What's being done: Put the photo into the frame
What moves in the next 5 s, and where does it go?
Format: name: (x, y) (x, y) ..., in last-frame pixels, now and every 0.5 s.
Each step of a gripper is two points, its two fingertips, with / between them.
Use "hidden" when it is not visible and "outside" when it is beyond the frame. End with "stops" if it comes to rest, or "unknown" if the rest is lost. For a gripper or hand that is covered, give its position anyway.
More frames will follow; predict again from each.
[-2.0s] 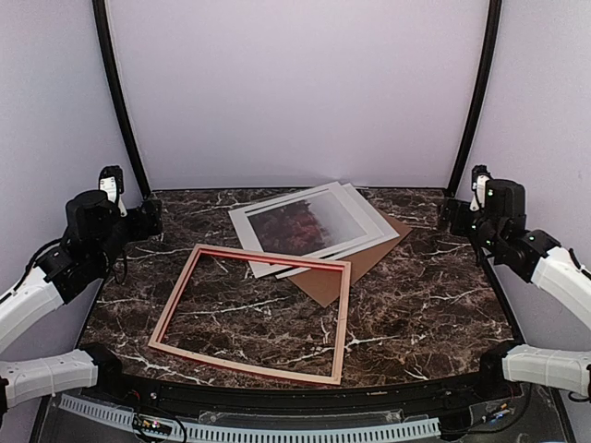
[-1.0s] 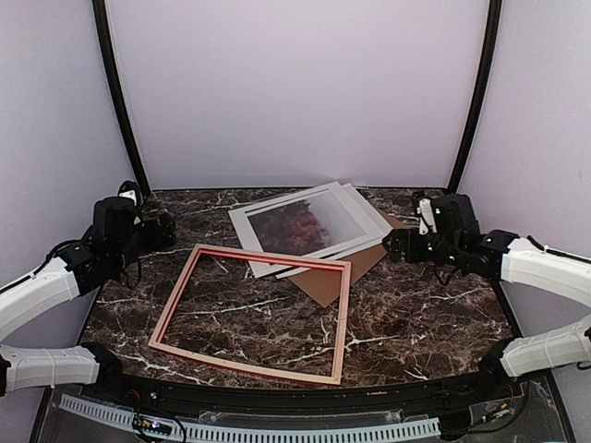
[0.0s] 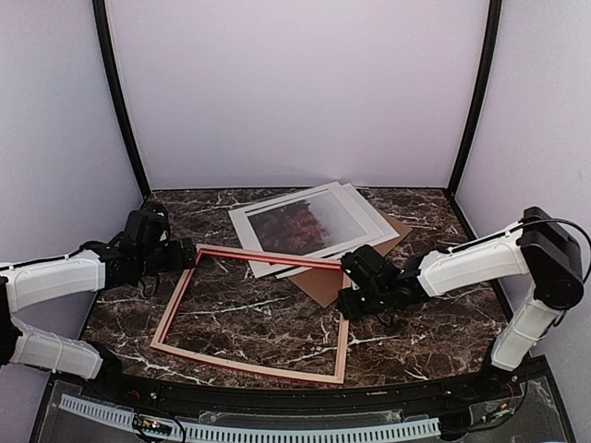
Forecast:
red-edged wooden picture frame: (261, 308) (292, 307) (292, 307) (317, 312) (355, 304) (385, 294) (386, 293) (386, 293) (384, 294) (381, 295) (375, 298)
red foliage photo with white border: (301, 226) (301, 226) (301, 226) (301, 226) (301, 226) (301, 226) (301, 226) (301, 226) (298, 228) (295, 230) (289, 233)
white mat border: (315, 228) (315, 228) (315, 228) (315, 228) (315, 228) (315, 228) (315, 228) (315, 228) (312, 230) (309, 232) (302, 235)
brown backing board: (332, 245) (332, 245) (332, 245) (332, 245) (332, 245) (334, 245) (334, 245) (334, 245) (331, 246) (327, 248) (320, 251)
clear acrylic sheet: (301, 223) (301, 223) (301, 223) (301, 223) (301, 223) (301, 223) (301, 223) (301, 223) (298, 225) (295, 227) (289, 230)
robot's left gripper: (162, 255)/(196, 250) (180, 277)/(210, 275) (202, 293)/(225, 289) (226, 317)/(243, 316) (267, 327)/(284, 330) (317, 335)/(333, 345) (298, 310)/(316, 326) (273, 242)/(296, 250) (266, 246)/(288, 251) (266, 248)/(289, 250) (250, 263)/(273, 262)
robot's right gripper: (340, 305)/(356, 301) (386, 284)/(396, 282) (393, 275)/(411, 273) (376, 294)/(398, 290) (409, 277)/(427, 274) (426, 253)/(443, 250) (406, 233)/(432, 230) (368, 216)/(395, 216) (367, 194)/(391, 198) (360, 202)/(381, 208) (343, 210)/(364, 213)

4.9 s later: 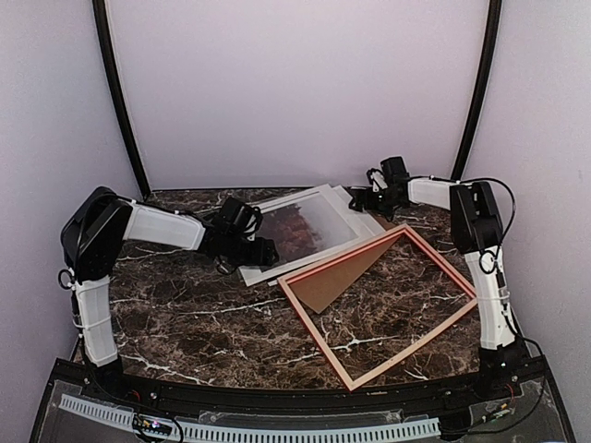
red-edged wooden picture frame: (379, 296) (344, 308) (344, 308) (341, 308) (333, 306) (320, 306) (318, 306) (322, 306) (341, 289) (348, 283) (344, 289)
red foliage photo with white border: (293, 232) (257, 246) (257, 246) (252, 246) (241, 245) (233, 244) stops
white mat border: (306, 234) (271, 248) (271, 248) (267, 248) (256, 246) (247, 245) stops
brown backing board: (324, 249) (289, 268) (289, 268) (286, 267) (276, 264) (264, 262) (262, 262) (262, 262) (262, 262) (267, 261) (268, 261)
clear acrylic sheet: (293, 229) (257, 243) (257, 243) (252, 242) (241, 242) (233, 241) stops
robot's left gripper: (254, 260)/(277, 260) (214, 272)/(240, 269) (208, 267)/(233, 266) (218, 271)/(242, 271) (208, 260)/(231, 257) (196, 253)/(221, 250) (201, 249)/(231, 248) (215, 300)/(244, 301) (240, 311)/(267, 315) (264, 272)/(294, 281) (258, 246)/(284, 259)
robot's right gripper: (348, 208)/(370, 211) (317, 225)/(339, 224) (323, 231)/(347, 228) (324, 235)/(347, 230) (310, 226)/(329, 225) (301, 229)/(325, 226) (358, 248)/(386, 240) (380, 267)/(399, 261) (411, 269)/(418, 267) (418, 263)/(425, 261) (401, 260)/(408, 256)

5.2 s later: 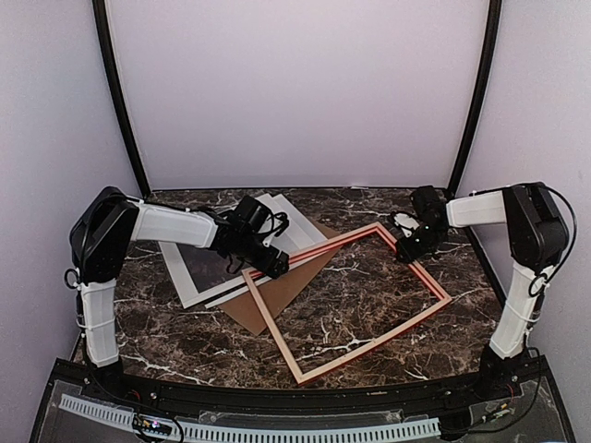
red-edged wooden picture frame: (343, 292) (350, 293) (369, 289) (392, 292) (399, 293) (388, 288) stops
robot's left gripper: (262, 255)/(286, 269) (273, 270)/(282, 277) (287, 285)/(293, 287) (315, 299)/(320, 300) (318, 294)/(324, 296) (302, 287)/(320, 294) (277, 264)/(302, 271) (197, 251)/(221, 250) (169, 259)/(191, 252) (161, 268)/(181, 259) (167, 267)/(184, 257)
robot's right gripper: (397, 258)/(409, 252) (406, 251)/(430, 247) (408, 260)/(433, 260) (405, 261)/(430, 262) (404, 262)/(429, 263) (400, 267)/(424, 268) (361, 245)/(384, 244) (306, 230)/(326, 231) (291, 228)/(307, 229) (289, 231)/(304, 233) (290, 233)/(304, 234)

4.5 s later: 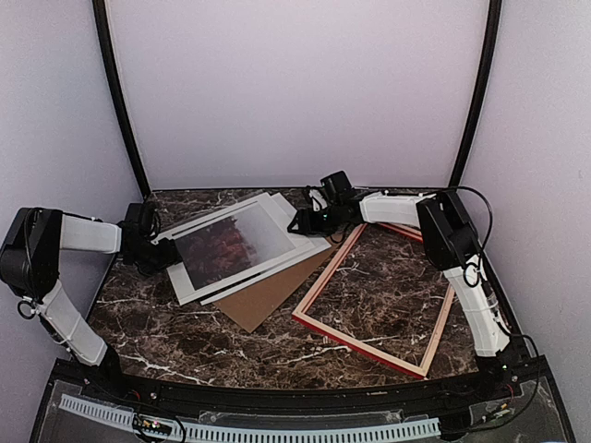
clear acrylic sheet: (232, 241) (232, 242) (233, 243) (234, 243) (233, 240) (232, 237) (229, 226) (227, 220) (229, 229) (232, 239) (237, 248)
robot's left gripper: (161, 269)/(181, 259) (167, 267)/(184, 256) (171, 269)/(185, 257) (175, 259)/(187, 247) (181, 249)/(190, 237) (184, 250)/(186, 247) (182, 232)/(182, 232) (196, 234)/(196, 234) (201, 245)/(201, 244) (202, 257)/(202, 256) (209, 267)/(209, 265)
robot's right gripper: (289, 231)/(304, 233) (290, 233)/(304, 234) (297, 237)/(311, 238) (298, 239)/(312, 239) (298, 240)/(311, 241) (297, 242)/(312, 242) (300, 228)/(320, 230) (281, 258)/(300, 268) (268, 258)/(281, 274) (269, 252)/(279, 268) (284, 249)/(289, 259)

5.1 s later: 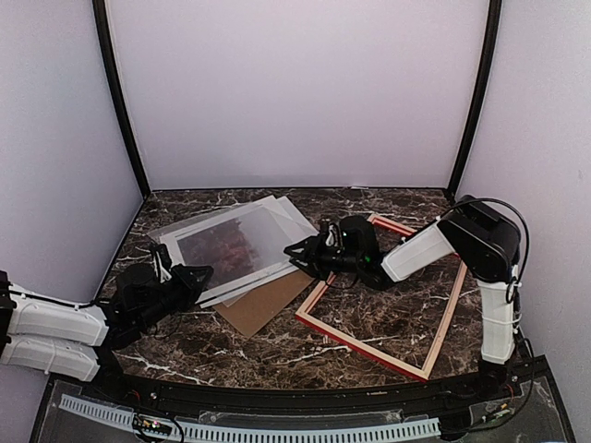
clear acrylic sheet: (238, 250) (247, 252) (256, 251) (267, 244) (279, 239) (291, 238) (299, 234) (302, 228) (307, 223) (310, 223) (306, 231)
robot's left gripper: (211, 271)/(212, 269) (228, 276)/(229, 274) (234, 277)/(235, 276) (232, 288)/(240, 276) (221, 294)/(233, 282) (210, 243)/(232, 241) (225, 250)/(243, 246) (241, 247)/(252, 244) (251, 240)/(255, 238) (250, 236)/(252, 235) (252, 232)/(251, 231)
robot's right gripper: (286, 250)/(291, 259) (295, 249)/(298, 256) (299, 251)/(299, 252) (308, 244)/(308, 244) (328, 221)/(328, 221) (337, 219)/(337, 219) (350, 208)/(350, 208) (353, 205)/(353, 205) (359, 199)/(359, 199) (367, 201)/(367, 201) (366, 216)/(366, 216)

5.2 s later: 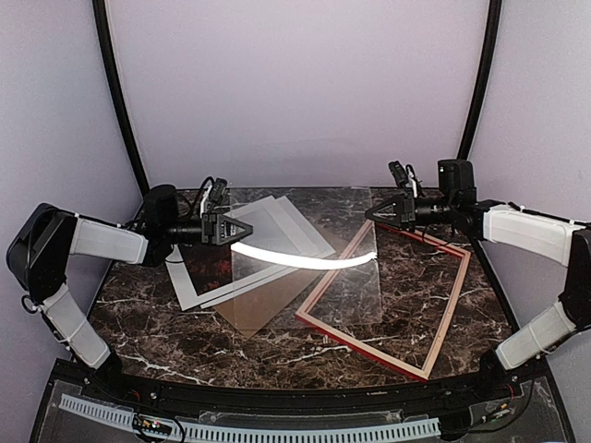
red-edged wooden picture frame: (392, 289) (392, 289) (392, 289) (392, 289) (392, 289) (384, 286) (374, 284) (363, 281) stops
red foliage photo with white border: (235, 247) (235, 247) (235, 247) (235, 247) (235, 247) (227, 249) (215, 252) (204, 255) stops
white mat border: (248, 247) (248, 247) (248, 247) (248, 247) (248, 247) (239, 248) (227, 250) (215, 251) (211, 252) stops
brown backing board: (264, 264) (264, 264) (264, 264) (264, 264) (264, 264) (259, 263) (253, 262) (246, 261) stops
clear acrylic sheet: (303, 234) (299, 237) (281, 224) (276, 219) (273, 212) (286, 217) (306, 231) (326, 245) (356, 243) (367, 268) (367, 272)
robot's left gripper: (251, 231)/(251, 231) (248, 230)/(248, 230) (234, 217)/(234, 217) (231, 211)/(231, 211) (227, 205)/(227, 205) (230, 200)/(230, 200) (233, 206)/(233, 206) (275, 224)/(276, 224) (316, 221)/(316, 221) (330, 249)/(330, 249) (331, 256)/(331, 256)
robot's right gripper: (367, 215)/(367, 215) (367, 222)/(371, 227) (416, 232)/(436, 240) (456, 267)/(477, 274) (455, 276)/(465, 279) (445, 263)/(452, 264) (415, 248)/(422, 248) (402, 244)/(417, 246) (442, 226)/(457, 232) (441, 231)/(457, 237) (440, 233)/(456, 239)

